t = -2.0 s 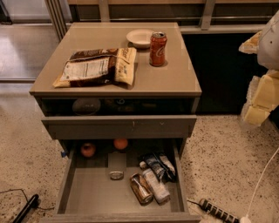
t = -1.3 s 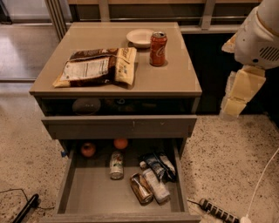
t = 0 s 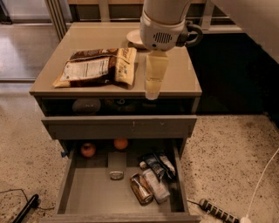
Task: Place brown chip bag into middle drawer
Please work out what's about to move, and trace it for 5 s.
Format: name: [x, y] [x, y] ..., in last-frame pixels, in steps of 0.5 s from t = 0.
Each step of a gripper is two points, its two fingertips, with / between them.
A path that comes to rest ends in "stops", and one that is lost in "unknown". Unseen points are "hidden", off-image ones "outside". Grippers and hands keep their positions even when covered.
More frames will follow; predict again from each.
robot gripper: [151, 98]/[155, 40] [135, 86]/[139, 37] [119, 73]/[123, 31] [113, 65]/[117, 26] [110, 69]/[114, 30] [109, 69]/[113, 30] [104, 66]/[108, 27] [100, 61]/[103, 24] [97, 64]/[101, 27] [96, 75]/[100, 37] [96, 91]/[100, 54]

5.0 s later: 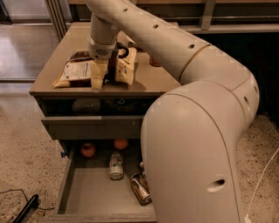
brown chip bag: [98, 68] [98, 68] [98, 68] [98, 68] [98, 68] [97, 68] [97, 68] [96, 68] [96, 67] [101, 65] [116, 60]
red cola can: [158, 49] [158, 49] [158, 49] hidden [158, 49] [158, 49] [158, 49] [158, 49] [158, 49] [159, 50] [164, 51]
robot gripper: [96, 91]/[100, 54] [94, 88]/[99, 50] [92, 80]/[95, 43] [90, 81]/[95, 45] [89, 88]/[95, 52] [89, 87]/[94, 53] [89, 85]/[94, 56] [89, 81]/[92, 63] [88, 78]/[91, 69] [93, 75]/[95, 66] [106, 67]/[109, 59]

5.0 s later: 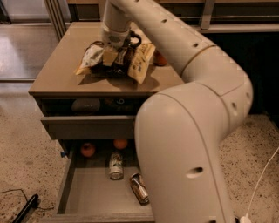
brown chip bag: [116, 60] [133, 57] [141, 50] [155, 41] [166, 37] [157, 54] [153, 62] [162, 62] [177, 73] [184, 87] [177, 104]
red cola can: [164, 51] hidden hidden [181, 157] [181, 157] [181, 157] [181, 157] [181, 157] [181, 157] [181, 157] hidden
robot gripper: [106, 67]/[109, 59] [122, 65]/[125, 57] [130, 57]/[133, 49] [141, 49]/[144, 40] [151, 44]/[154, 35] [143, 61]/[146, 52] [139, 69]/[142, 60] [148, 69]/[151, 60] [161, 80]/[164, 70] [168, 93]/[171, 83] [162, 109]/[165, 99]

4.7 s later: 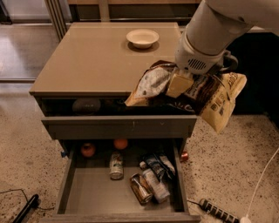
brown chip bag: [187, 91] [173, 110] [159, 128] [146, 148] [143, 157] [139, 159] [127, 165] [122, 173] [121, 175] [120, 177] [118, 180]
robot gripper: [170, 97]/[174, 87] [159, 115]/[161, 105] [147, 133]/[149, 123] [136, 153]/[138, 144] [132, 161]/[135, 152] [128, 163]/[131, 154] [118, 169]/[120, 161] [113, 177]/[116, 169] [112, 179]/[115, 171] [112, 181]/[114, 173] [110, 185]/[112, 177]

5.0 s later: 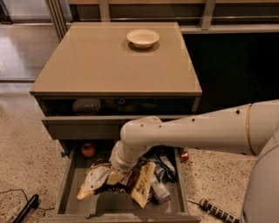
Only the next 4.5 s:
brown chip bag: [118, 180] [117, 184] [117, 190] [113, 190] [111, 189] [112, 194] [113, 195] stops
robot gripper: [110, 185]/[112, 177] [110, 188]/[112, 180] [109, 195]/[111, 187] [105, 194]/[107, 186] [103, 193]/[105, 186] [104, 198]/[106, 191] [105, 199]/[107, 192] [104, 199]/[107, 190] [103, 202]/[106, 186] [102, 203]/[106, 183]

